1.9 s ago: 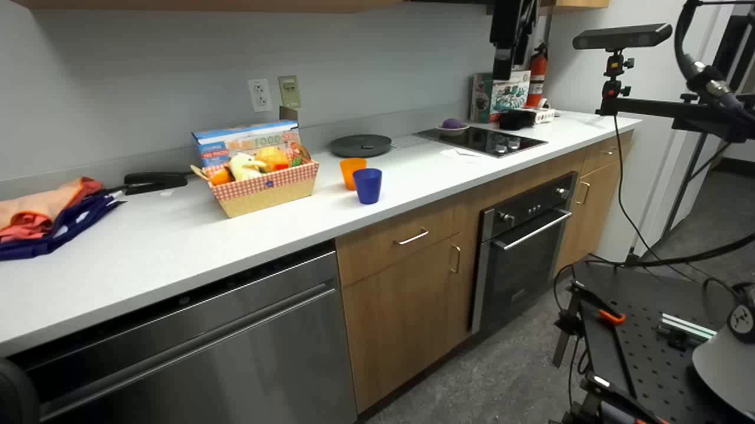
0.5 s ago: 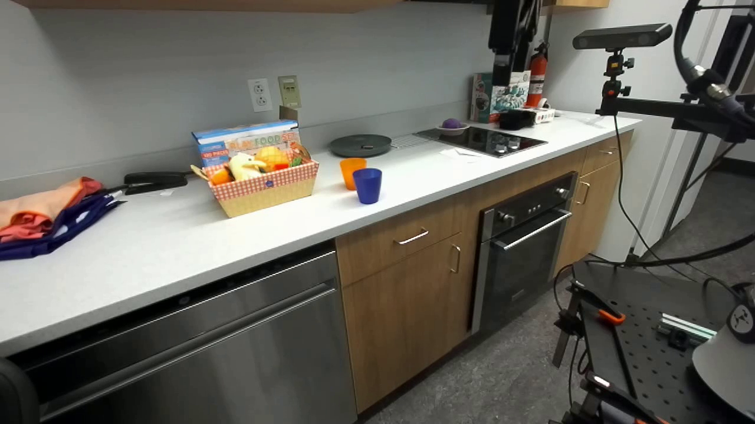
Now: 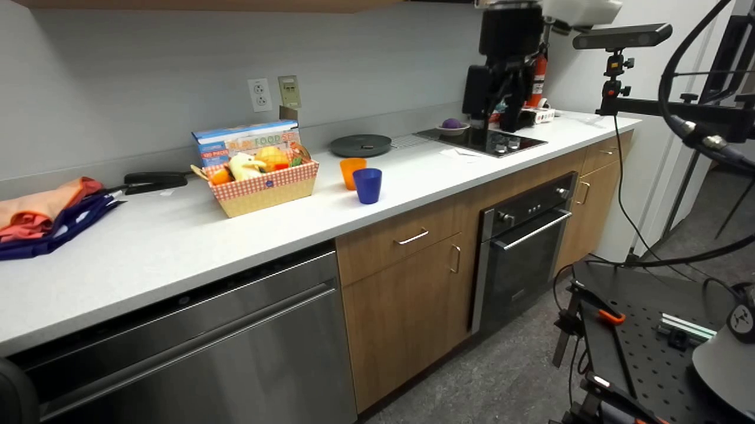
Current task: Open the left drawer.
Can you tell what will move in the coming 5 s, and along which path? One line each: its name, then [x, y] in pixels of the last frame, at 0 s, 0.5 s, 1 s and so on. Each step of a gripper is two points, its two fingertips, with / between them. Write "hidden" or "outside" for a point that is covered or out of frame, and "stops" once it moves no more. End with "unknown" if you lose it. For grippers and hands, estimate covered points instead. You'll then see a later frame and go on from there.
gripper: [508, 130]/[479, 142] [514, 168]/[483, 180] [515, 169]/[483, 182] [510, 181]/[478, 195] [485, 206]/[455, 218] [477, 205]/[448, 214] [458, 213]/[429, 219] [455, 215]/[426, 221] [455, 220]/[424, 225] [454, 237]/[421, 237] [473, 242]/[441, 234]

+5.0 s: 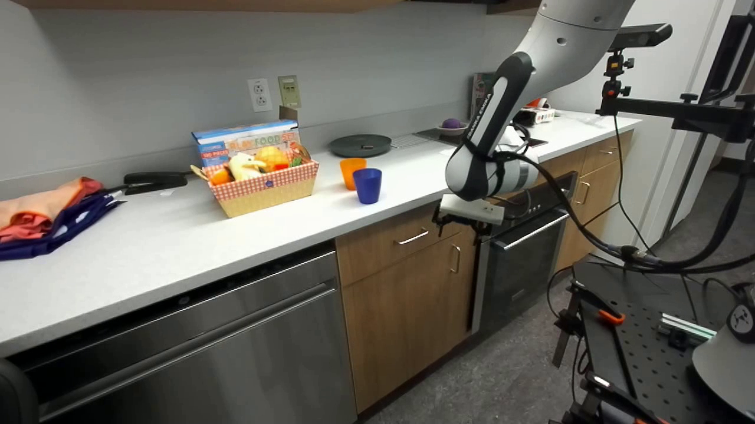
wooden drawer with metal handle: [405, 237] [405, 237] [405, 237] [405, 237] [405, 237] [405, 237] [409, 241] [415, 248] [430, 261] [440, 270] [435, 265]
white plate: hidden hidden hidden hidden hidden hidden hidden hidden [445, 241] [459, 249] [452, 244]
gripper: [473, 242]/[441, 234] [457, 240]/[428, 229] [446, 240]/[417, 226] [445, 248]/[418, 234] [440, 253]/[413, 238] [440, 255]/[414, 239] [447, 260]/[420, 243] [461, 269]/[432, 251] [504, 302]/[470, 279] [524, 312]/[486, 289] [514, 297]/[477, 279]

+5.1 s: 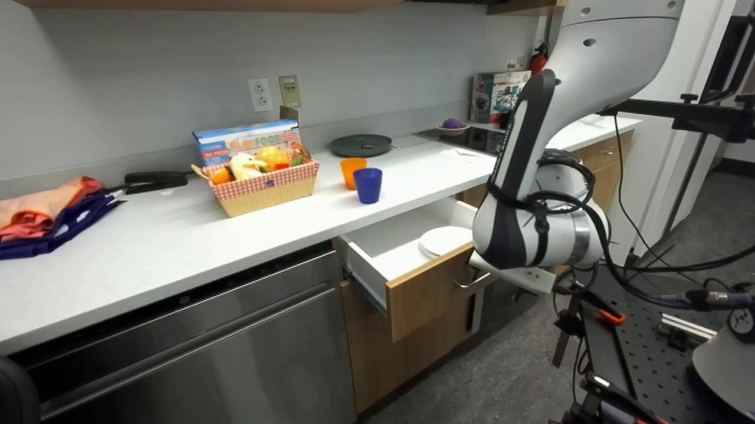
gripper: [514, 296]/[476, 279] [528, 258]/[491, 250] [516, 221]/[481, 217] [506, 207]/[474, 204] [484, 197]/[456, 199] [475, 193]/[448, 195] [471, 198]/[444, 201] [460, 216]/[436, 224] [454, 227]/[429, 237] [453, 230]/[427, 240] [457, 237]/[432, 247]

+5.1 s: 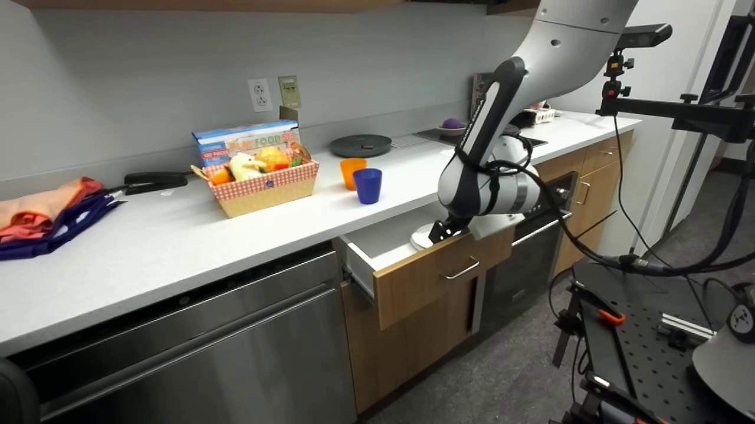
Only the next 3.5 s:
wooden drawer with metal handle: [426, 257] [434, 263] [444, 272] [448, 276] [453, 280] stops
white plate: [441, 238] [446, 241] [458, 249] [465, 253] [472, 258] stops
gripper: [460, 238]/[436, 248] [488, 243]/[465, 257] [510, 252]/[488, 270] [527, 253]/[506, 274] [524, 247]/[503, 269] [496, 229]/[473, 246] [492, 211]/[467, 225] [494, 202]/[468, 213]

